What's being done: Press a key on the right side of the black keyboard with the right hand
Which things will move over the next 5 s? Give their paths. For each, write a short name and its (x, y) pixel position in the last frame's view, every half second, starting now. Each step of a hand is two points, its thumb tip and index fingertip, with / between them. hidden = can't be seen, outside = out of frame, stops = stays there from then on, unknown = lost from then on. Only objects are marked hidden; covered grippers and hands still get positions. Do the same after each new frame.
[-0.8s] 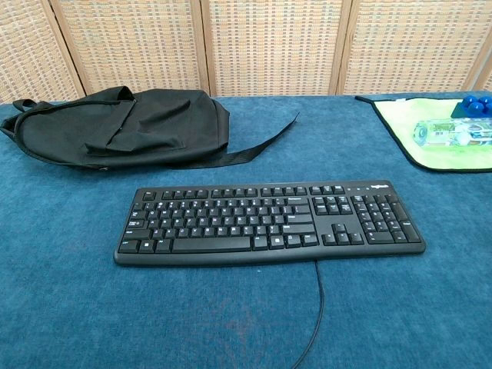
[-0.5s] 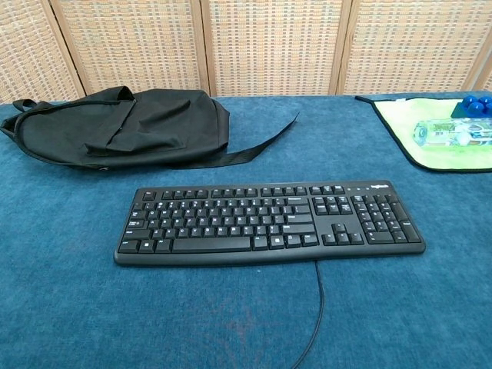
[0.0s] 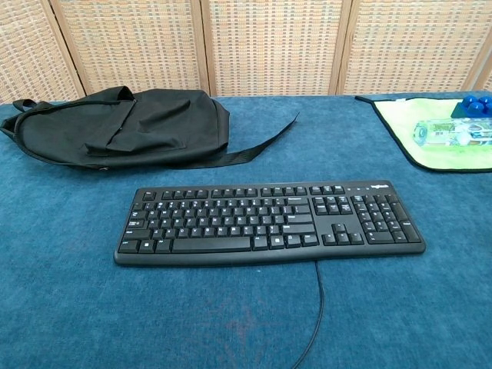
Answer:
silver and black robot hand: outside outside (490, 127)/(448, 88) (443, 173)/(390, 138) (401, 197)/(356, 165) (385, 206)/(343, 177) (381, 212)/(341, 186) (377, 215)/(339, 191) (374, 217)/(337, 194) (371, 218)/(335, 198) (366, 217)/(330, 194)

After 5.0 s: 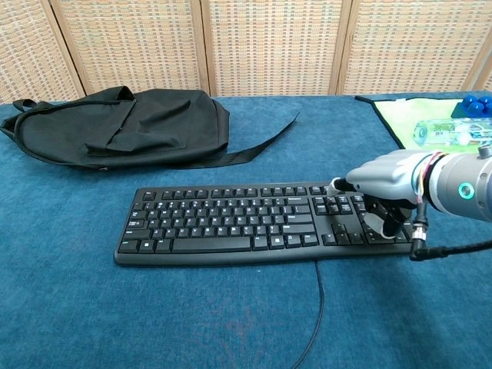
silver and black robot hand: (366, 217)/(330, 194) (370, 215)/(334, 192) (382, 217)/(346, 193) (385, 217)/(349, 194) (386, 218)/(349, 194) (384, 219)/(347, 196) (382, 220)/(346, 198) (380, 222)/(345, 200) (382, 215)/(346, 192) (396, 197)/(356, 167) (413, 178)/(370, 138)

